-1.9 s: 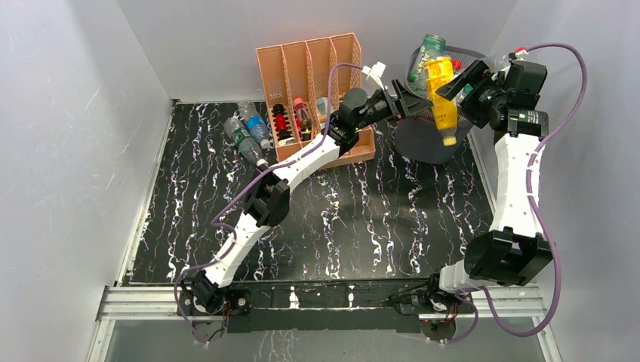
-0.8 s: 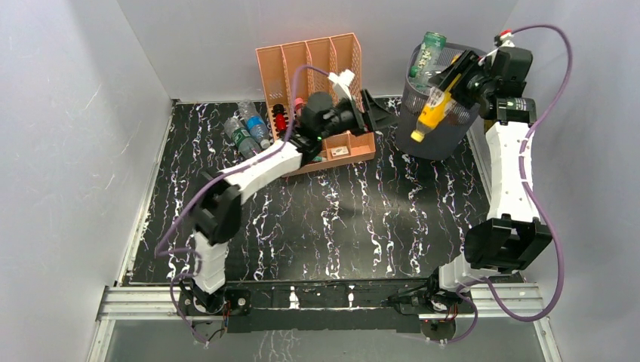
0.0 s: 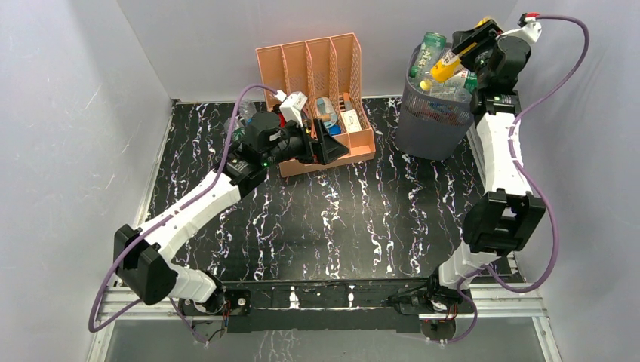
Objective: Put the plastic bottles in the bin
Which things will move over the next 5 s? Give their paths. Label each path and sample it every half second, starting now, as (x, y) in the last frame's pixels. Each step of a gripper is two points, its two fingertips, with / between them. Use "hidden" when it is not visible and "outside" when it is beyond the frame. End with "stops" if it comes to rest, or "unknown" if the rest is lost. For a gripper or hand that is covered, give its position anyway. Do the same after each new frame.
yellow bottle: (455, 57) (434, 59) (438, 63) (445, 73) (449, 82) stops
left gripper: (350, 151)/(331, 133) (346, 152)/(328, 134) (346, 153)/(328, 135) (345, 154)/(327, 135) (344, 155)/(326, 136) (337, 150)/(318, 131) (301, 137)/(283, 115) (260, 135)/(243, 109) (248, 140)/(231, 130) (248, 139)/(231, 145) (246, 139)/(231, 145)
right gripper: (452, 46)/(465, 63) (420, 53)/(437, 67) (435, 44)/(452, 60) (447, 55)/(466, 72) (463, 60)/(483, 77) (469, 58)/(489, 78) (443, 55)/(466, 76) (391, 63)/(417, 82) (353, 85)/(378, 99) (350, 95)/(373, 108) (346, 99)/(369, 111)

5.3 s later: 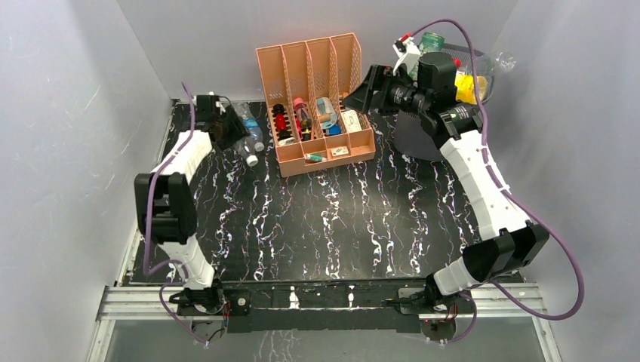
clear bottle with green label: (238, 137) (283, 108) (313, 120) (318, 119) (334, 108) (386, 75) (439, 42) (447, 42) (441, 52) (441, 62) (440, 63)
left gripper: (247, 133)/(230, 139) (295, 116)/(279, 106) (323, 128)/(308, 116) (329, 131)/(312, 116) (326, 131)/(308, 114) (307, 126)/(289, 109) (288, 121)/(270, 105) (283, 120)/(266, 104) (284, 120)/(266, 104) (274, 123)/(257, 104) (255, 130)/(237, 106)
right gripper: (342, 102)/(365, 113) (318, 108)/(342, 116) (315, 96)/(336, 107) (317, 94)/(338, 104) (334, 86)/(353, 96) (386, 61)/(403, 73) (438, 37)/(453, 50) (448, 33)/(465, 47) (445, 35)/(464, 50) (446, 32)/(466, 48) (441, 36)/(462, 52)

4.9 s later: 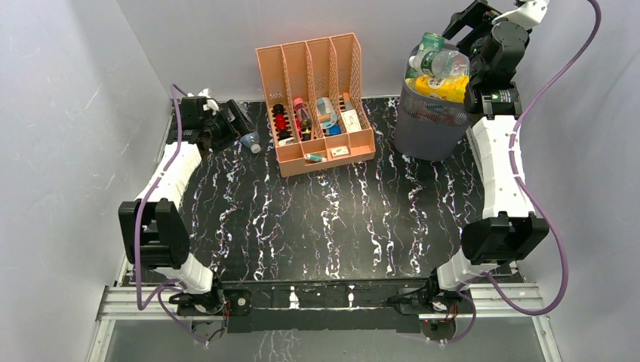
clear bottle with blue label: (246, 129) (246, 129) (245, 129) (245, 129) (244, 127) (253, 106) (289, 92) (332, 109) (342, 107) (378, 69) (418, 31)
left gripper: (256, 129)/(238, 105) (253, 136)/(235, 113) (253, 134)/(236, 121) (253, 132)/(236, 129) (253, 128)/(237, 132) (260, 113)/(244, 107) (293, 107)/(276, 97) (330, 125)/(314, 113) (332, 126)/(315, 112) (315, 118)/(296, 104) (304, 113)/(283, 99)
right gripper: (443, 35)/(464, 51) (431, 39)/(454, 57) (408, 48)/(432, 67) (386, 58)/(411, 79) (365, 66)/(392, 88) (357, 69)/(383, 90) (342, 71)/(366, 88) (337, 68)/(359, 85) (347, 67)/(367, 83) (390, 44)/(407, 57) (433, 19)/(447, 32)

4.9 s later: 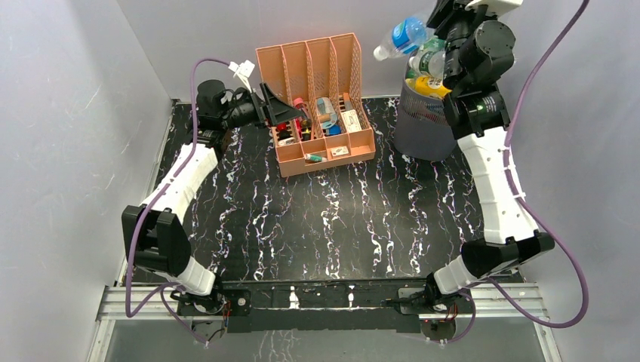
clear bottle with green label: (431, 63) (416, 69) (405, 72) stops
clear bottle with blue label: (411, 33) (471, 18) (491, 23) (470, 39) (456, 54) stops
left gripper: (304, 113)/(283, 99) (303, 111)/(283, 98) (303, 110)/(283, 97) (304, 109)/(284, 96) (306, 108)/(284, 95) (309, 110)/(288, 96) (309, 110)/(288, 96) (308, 111)/(286, 97) (300, 115)/(277, 101) (290, 126)/(266, 111) (281, 147)/(260, 128)
right gripper: (427, 20)/(441, 33) (480, 9)/(495, 21) (496, 14)/(515, 26) (473, 28)/(501, 40) (448, 43)/(494, 57) (445, 45)/(497, 57) (459, 34)/(505, 52) (469, 35)/(500, 56) (458, 67)/(482, 85) (439, 101)/(462, 115) (417, 144)/(435, 158)

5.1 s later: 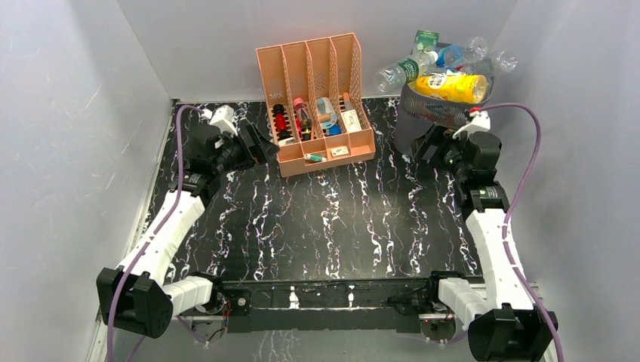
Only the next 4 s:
left gripper: (279, 150)/(259, 131) (263, 185)/(252, 157) (255, 198)/(249, 172) (252, 195)/(249, 173) (251, 194)/(248, 173) (249, 193)/(246, 173) (246, 196)/(243, 176) (242, 199)/(239, 180) (241, 202)/(238, 184)
right gripper: (413, 151)/(431, 165) (409, 186)/(426, 196) (409, 199)/(425, 208) (412, 195)/(427, 205) (412, 194)/(427, 204) (412, 195)/(427, 204) (408, 200)/(423, 206) (402, 206)/(420, 207) (402, 206)/(420, 207)

